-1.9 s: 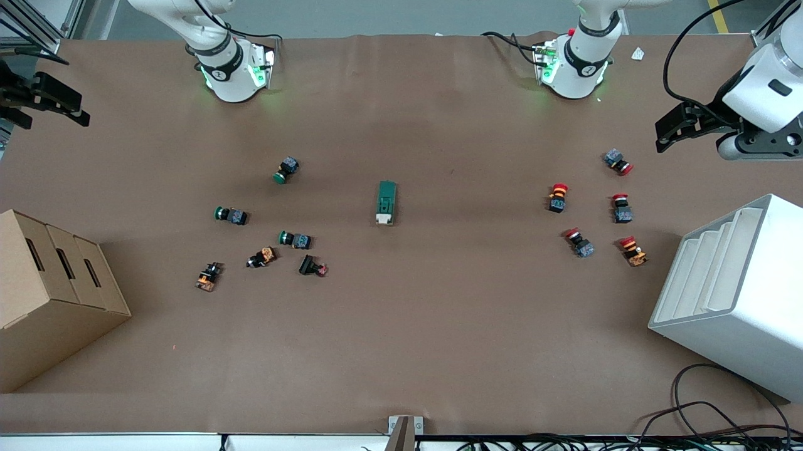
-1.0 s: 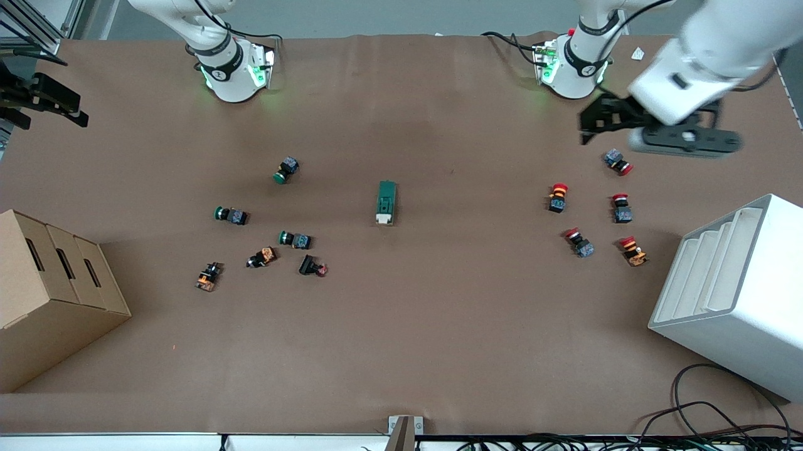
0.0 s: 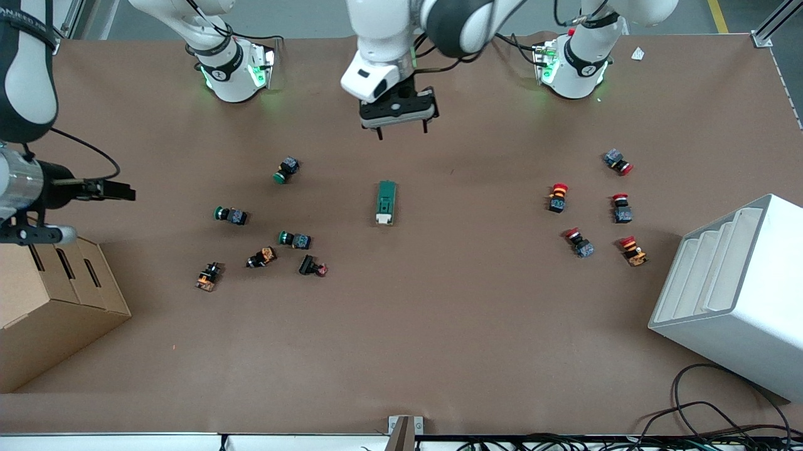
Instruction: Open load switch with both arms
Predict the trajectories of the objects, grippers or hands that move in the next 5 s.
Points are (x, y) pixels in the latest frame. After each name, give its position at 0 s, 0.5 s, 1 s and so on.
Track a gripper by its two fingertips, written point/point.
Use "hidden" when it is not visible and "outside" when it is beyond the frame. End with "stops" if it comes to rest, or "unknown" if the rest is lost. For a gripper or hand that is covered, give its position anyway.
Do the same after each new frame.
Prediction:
robot's left gripper: (382, 137)/(422, 130) (358, 149)/(391, 138) (365, 176)/(396, 170) (371, 183)/(401, 184) stops
robot's right gripper: (89, 195)/(133, 195) (179, 197)/(216, 215) (273, 202)/(297, 231) (343, 205)/(356, 236) (366, 201)/(374, 232) (369, 189)/(377, 220) (373, 178)/(382, 209) (372, 172)/(382, 203) (371, 164)/(382, 195) (374, 157)/(384, 187) (376, 156)/(387, 186)

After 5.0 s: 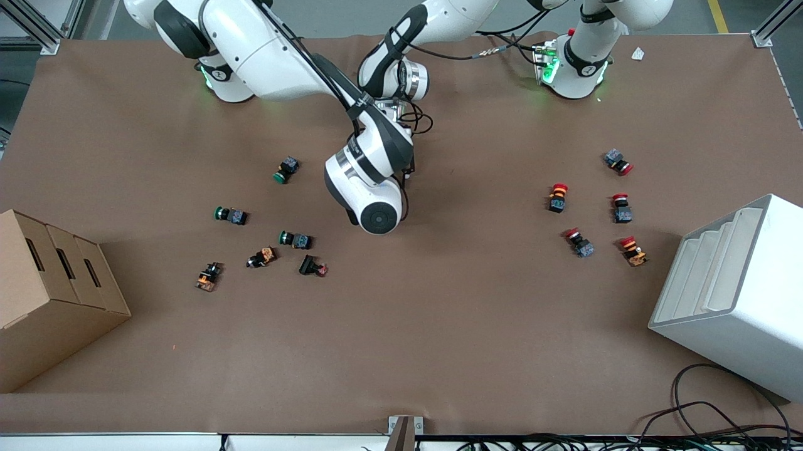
robot's left gripper: (372, 186)/(402, 188) (373, 186)/(403, 188) (374, 188)/(405, 188) (372, 188)/(402, 189) (367, 177)/(400, 174) (355, 184)/(395, 183) (400, 186)/(446, 178) (467, 182)/(515, 173) (539, 182)/(590, 174) (622, 167)/(676, 164) (660, 153)/(715, 153)
robot's right gripper: (376, 156)/(387, 186) (376, 155)/(387, 185) (353, 166)/(368, 196) (251, 214)/(286, 234) (150, 236)/(196, 239) (65, 230)/(115, 229) (52, 219)/(104, 218) (69, 208)/(122, 204) (61, 195)/(112, 190) (55, 173)/(109, 168) (42, 144)/(98, 138)

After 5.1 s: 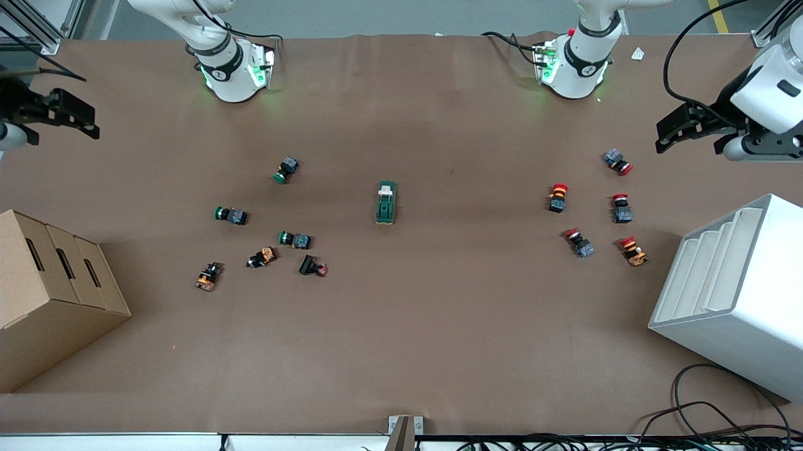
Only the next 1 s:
robot's left gripper: (661, 148)/(715, 148) (651, 130)/(705, 131) (651, 133)/(705, 134)

